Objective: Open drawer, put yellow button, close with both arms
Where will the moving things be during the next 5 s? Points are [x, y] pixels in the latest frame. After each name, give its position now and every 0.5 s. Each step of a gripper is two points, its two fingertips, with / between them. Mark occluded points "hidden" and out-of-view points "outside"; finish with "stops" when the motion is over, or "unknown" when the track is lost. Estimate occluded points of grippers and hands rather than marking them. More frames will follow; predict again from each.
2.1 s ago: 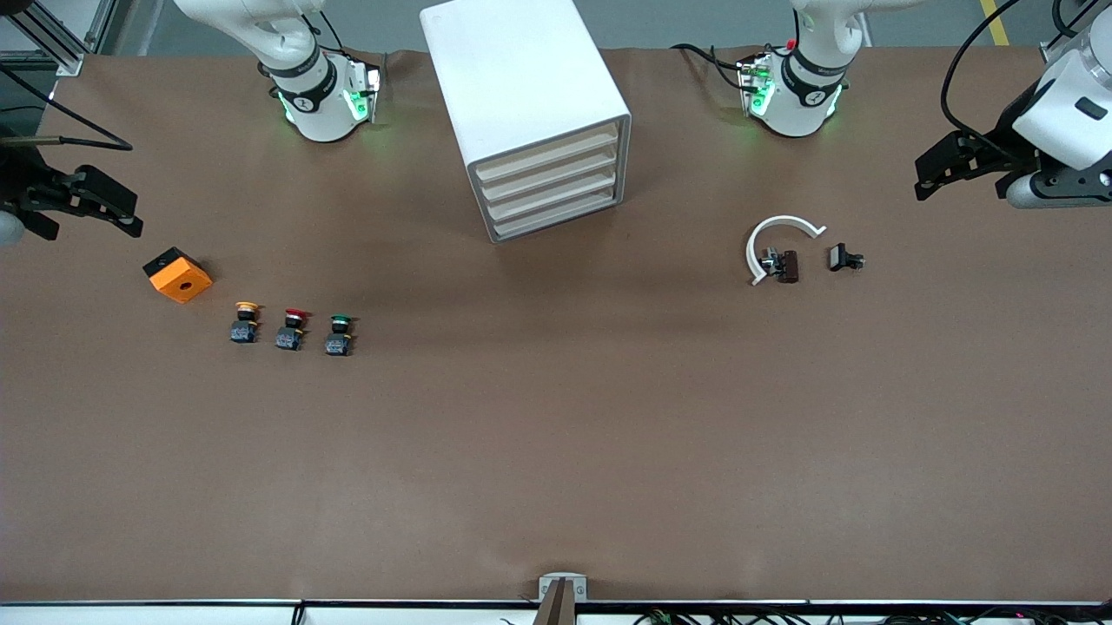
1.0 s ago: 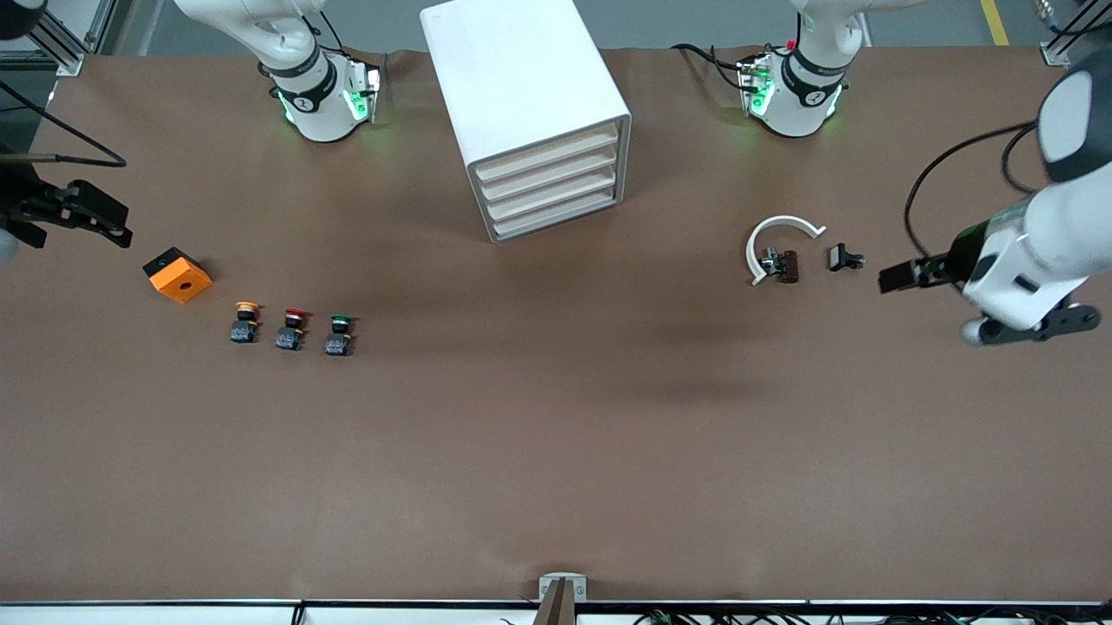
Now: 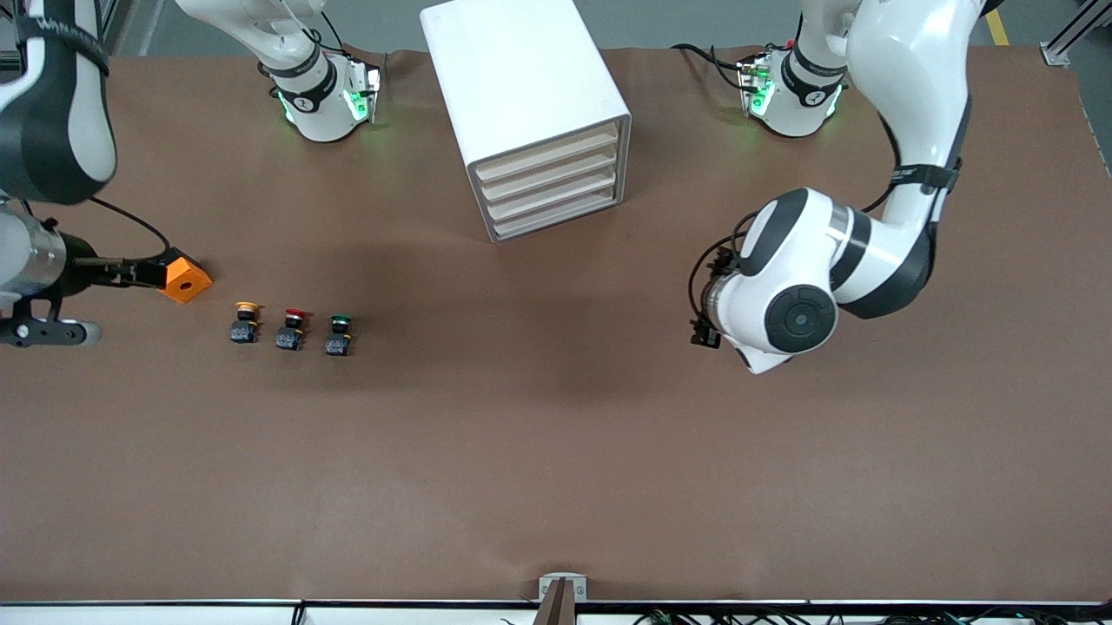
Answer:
yellow push button: [245, 321] [245, 321] [245, 321] [245, 321] [245, 321] [245, 321] [239, 317] [232, 313] [226, 281] [276, 249] [392, 200]
white drawer: [532, 99] [532, 99] [532, 99] [532, 99] [532, 99] [532, 99] [532, 99] [532, 99] [537, 113] [557, 161] [565, 187]
robot's left gripper: [694, 316]/[708, 265] [657, 279]/[669, 228] [610, 239]/[614, 192] [577, 217]/[576, 172] [561, 197]/[558, 171] [555, 188]/[552, 165] [549, 175]/[546, 153] [546, 164]/[543, 146] [546, 160]/[545, 154] [572, 208]/[571, 203] [580, 242]/[579, 236]
robot's right gripper: [93, 280]/[161, 283] [141, 309]/[196, 311] [174, 323]/[224, 324] [197, 341]/[244, 343] [207, 344]/[252, 345] [210, 340]/[251, 337] [226, 336]/[246, 334] [223, 335]/[244, 332] [199, 305]/[224, 301] [249, 273]/[277, 272] [371, 217]/[397, 225]

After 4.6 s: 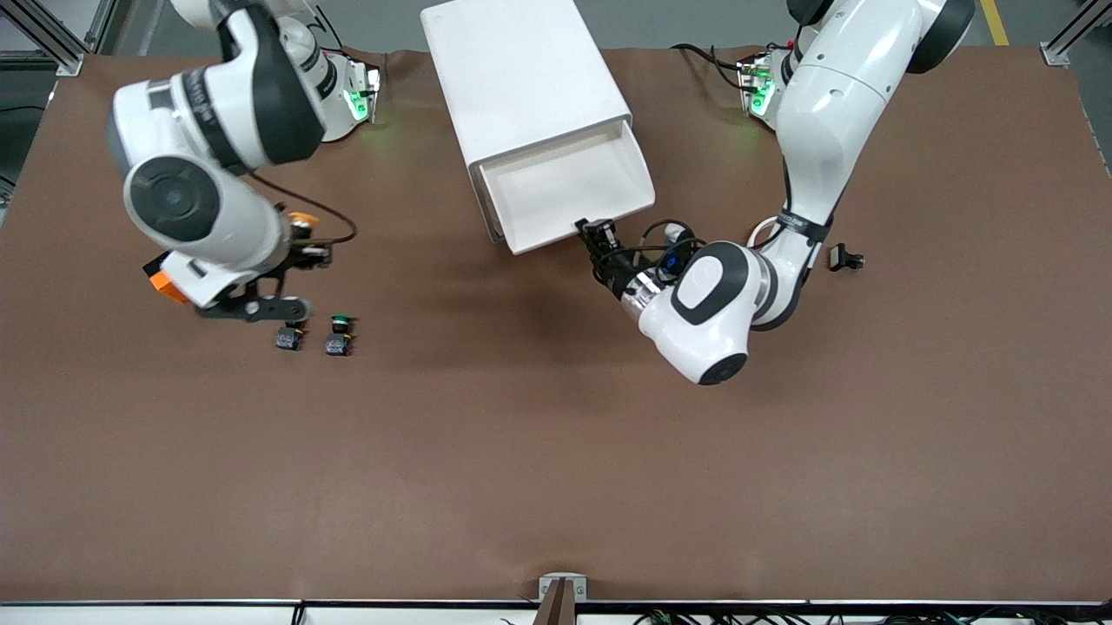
yellow push button: [301, 240] [429, 184] [530, 179] [568, 193] [582, 194] [579, 200] [579, 200] [579, 200] [579, 200] [579, 200] [571, 183]
robot's left gripper: [579, 224]/[577, 219] [581, 246]/[579, 239] [605, 286]/[597, 252] [655, 331]/[648, 286] [685, 353]/[687, 302] [719, 372]/[742, 325] [744, 372]/[786, 336] [718, 371]/[763, 343] [675, 359]/[722, 339] [609, 320]/[657, 305] [564, 262]/[612, 251]
robot's right gripper: [280, 262]/[308, 262] [406, 197]/[431, 207] [504, 191]/[523, 207] [542, 198]/[558, 215] [555, 198]/[572, 214] [547, 188]/[582, 223] [463, 181]/[506, 221] [280, 199]/[341, 217] [213, 216]/[271, 225] [176, 256]/[232, 258] [135, 274]/[192, 274]

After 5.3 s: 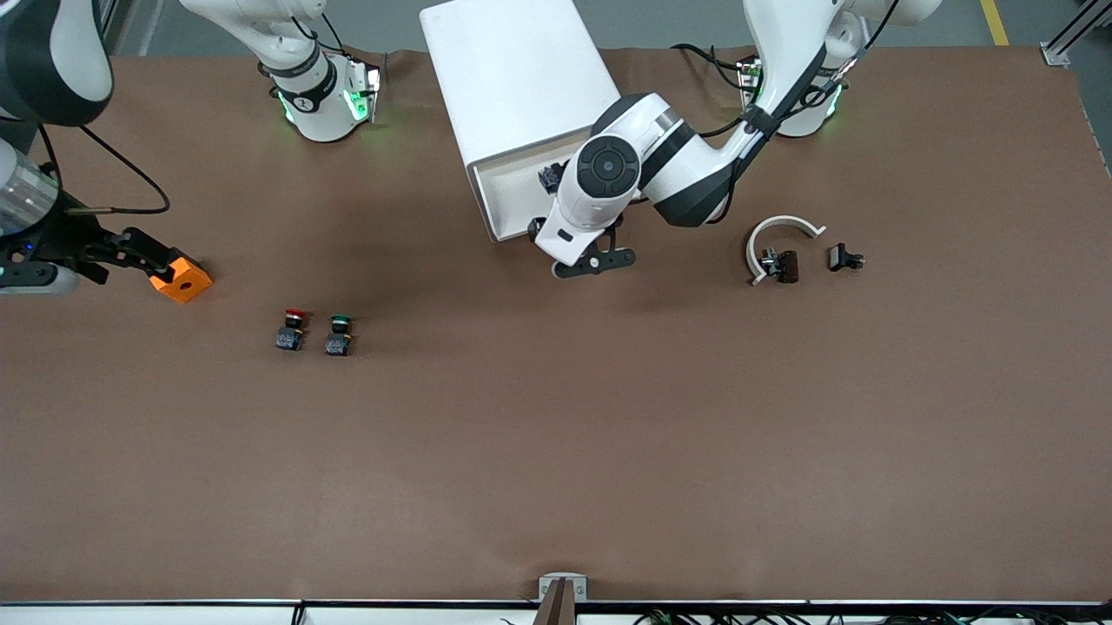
white drawer: [554, 163] [536, 112] [532, 100] stops
robot's left gripper: [545, 235]/[593, 225] [530, 192]/[578, 184] [527, 181]/[574, 173] [596, 275]/[643, 256] [725, 358]/[772, 334] [846, 359]/[903, 337] [907, 296]/[977, 280] [967, 240]/[1042, 233] [967, 215]/[1043, 212] [958, 194]/[1033, 189] [939, 189]/[1013, 183]
robot's right gripper: [107, 278]/[168, 277] [50, 260]/[120, 260] [33, 265]/[107, 265] stops

